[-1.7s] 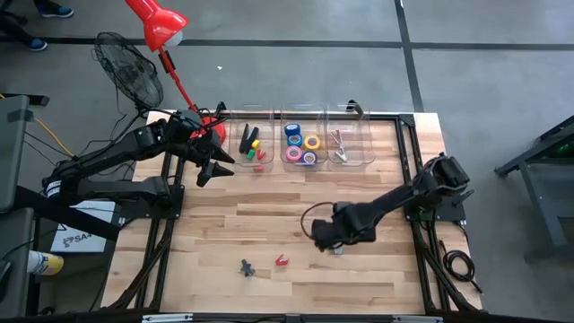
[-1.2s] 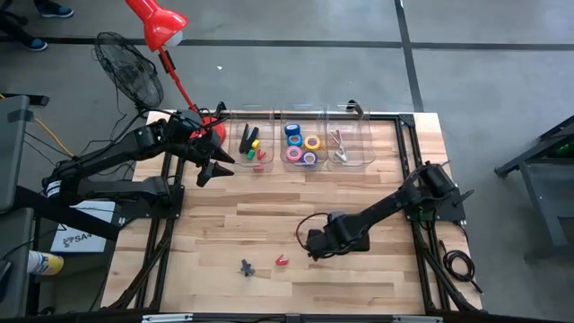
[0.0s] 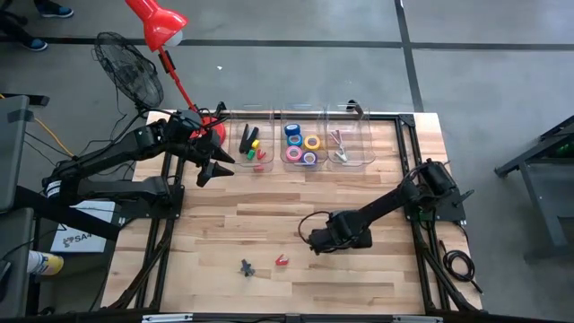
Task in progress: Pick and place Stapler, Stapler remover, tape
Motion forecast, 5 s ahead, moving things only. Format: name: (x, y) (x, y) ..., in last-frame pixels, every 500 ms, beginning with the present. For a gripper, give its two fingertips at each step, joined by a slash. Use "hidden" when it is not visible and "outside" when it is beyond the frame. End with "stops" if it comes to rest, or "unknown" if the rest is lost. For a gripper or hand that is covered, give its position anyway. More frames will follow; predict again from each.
teal staple remover: hidden hidden (337, 247) (335, 245) hidden hidden hidden hidden hidden (360, 142) hidden
robot's left gripper: (234, 162)/(233, 173) (234, 162)/(233, 173) (234, 162)/(233, 173) (234, 162)/(233, 173) (234, 162)/(233, 173) (234, 162)/(233, 173) (234, 162)/(233, 173) (234, 162)/(233, 173) (234, 162)/(233, 173) (234, 154)/(234, 167) (232, 147)/(234, 160)
robot's right gripper: (333, 242)/(349, 242) (333, 239)/(349, 237) (335, 238)/(344, 236) (334, 231)/(338, 230) (336, 191)/(340, 189) (346, 149)/(350, 146) (347, 142)/(349, 139) (346, 143)/(351, 137) (346, 144)/(352, 137) (351, 147)/(360, 138) (350, 142)/(361, 135)

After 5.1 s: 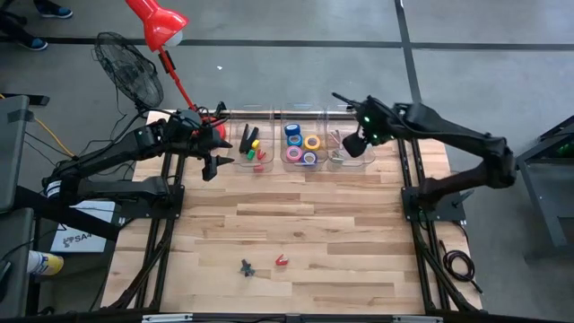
dark grey staple remover: (247, 268) (247, 268) (247, 268) (247, 268) (247, 268) (247, 268) (247, 268) (247, 268) (247, 268) (255, 262) (286, 240)
robot's left gripper: (232, 147)/(234, 160) (231, 154)/(232, 167) (230, 190)/(223, 203) (235, 222)/(225, 234) (245, 253)/(234, 263) (255, 263)/(243, 272) (256, 266)/(249, 272) (254, 269)/(254, 270) (256, 266)/(254, 268) (259, 267)/(259, 267) (284, 245)/(284, 245)
robot's right gripper: (350, 143)/(362, 136) (347, 162)/(359, 155) (347, 172)/(357, 163) (347, 182)/(356, 170) (348, 187)/(355, 174) stops

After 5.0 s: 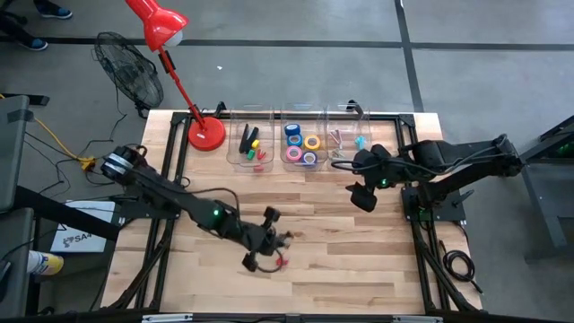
dark grey staple remover: (286, 240) (311, 198) (318, 190) (319, 190) (318, 190) (318, 190) (318, 189) (318, 188) (325, 173) (339, 155) (345, 149)
robot's left gripper: (284, 245)/(284, 245) (312, 206)/(312, 206) (317, 200)/(317, 200) (317, 199)/(317, 199) (317, 199)/(317, 199) (317, 199)/(317, 199) (317, 199)/(317, 199) (317, 198)/(317, 203) (306, 172)/(308, 184) (278, 153)/(282, 164) (255, 153)/(259, 163)
robot's right gripper: (347, 189)/(353, 175) (332, 184)/(337, 168) (328, 186)/(331, 169) (325, 193)/(326, 176) (325, 191)/(326, 181) (325, 189)/(325, 184) (325, 188)/(325, 187) (325, 187)/(325, 187) (330, 177)/(330, 177) (345, 151)/(345, 151) (353, 142)/(353, 142)

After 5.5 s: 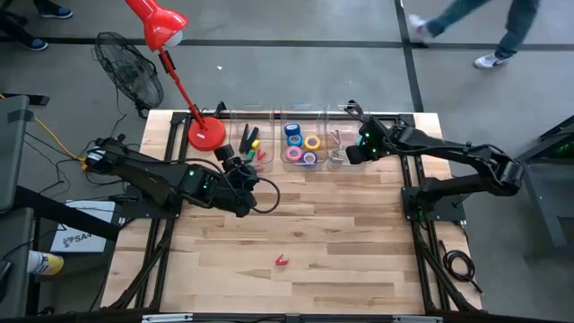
robot's left gripper: (251, 159)/(256, 169) (253, 164)/(257, 174) (254, 168)/(258, 178) (260, 191)/(264, 200) (267, 221)/(272, 229) (272, 245)/(276, 253) (276, 254)/(280, 262) (279, 254)/(282, 265) (276, 254)/(279, 274) (277, 250)/(281, 269) (281, 251)/(284, 264)
robot's right gripper: (358, 154)/(359, 154) (357, 155)/(360, 155) (356, 151)/(362, 149) (359, 154)/(364, 151) (356, 164)/(360, 160) (355, 168)/(359, 163) (355, 169)/(359, 164) (355, 175)/(359, 169) (355, 179)/(359, 173) (350, 183)/(354, 176) (349, 184)/(353, 177)

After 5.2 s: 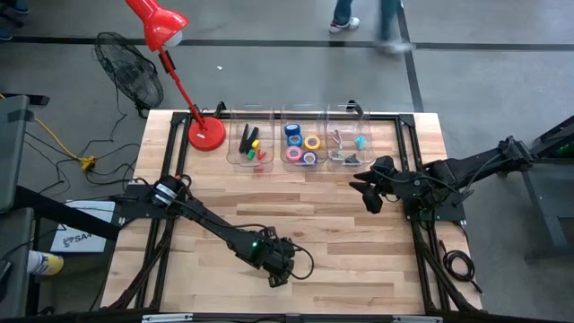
robot's left gripper: (282, 252)/(285, 263) (281, 254)/(283, 261) (281, 255)/(282, 260) (277, 228)/(279, 233) (273, 181)/(277, 185) (258, 142)/(261, 145) (252, 131)/(255, 134) (253, 139)/(256, 142) (258, 142)/(265, 149) (261, 149)/(266, 157) (258, 145)/(260, 156)
robot's right gripper: (349, 184)/(353, 178) (349, 184)/(353, 178) (349, 184)/(353, 178) (349, 184)/(353, 178) (349, 184)/(353, 178) (349, 179)/(354, 173) (350, 174)/(355, 170) (352, 169)/(357, 165) (351, 171)/(356, 167) (348, 182)/(353, 177) (346, 176)/(349, 171)

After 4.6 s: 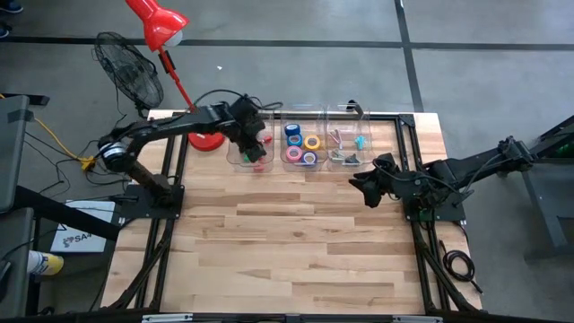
robot's left gripper: (261, 146)/(266, 154) (258, 150)/(259, 161) (238, 161)/(236, 173) (228, 162)/(226, 174) (227, 159)/(226, 170) (232, 163)/(231, 173) (235, 174)/(235, 184) (232, 175)/(231, 186) (228, 175)/(228, 186) (228, 174)/(228, 184) (226, 167)/(227, 179)
robot's right gripper: (348, 181)/(353, 177) (345, 179)/(348, 173) (360, 175)/(360, 168) (367, 179)/(367, 171) (365, 180)/(365, 172) (364, 175)/(364, 168) (364, 175)/(363, 167) (363, 176)/(362, 169) (362, 172)/(362, 165) (362, 164)/(364, 157) (360, 174)/(361, 165)

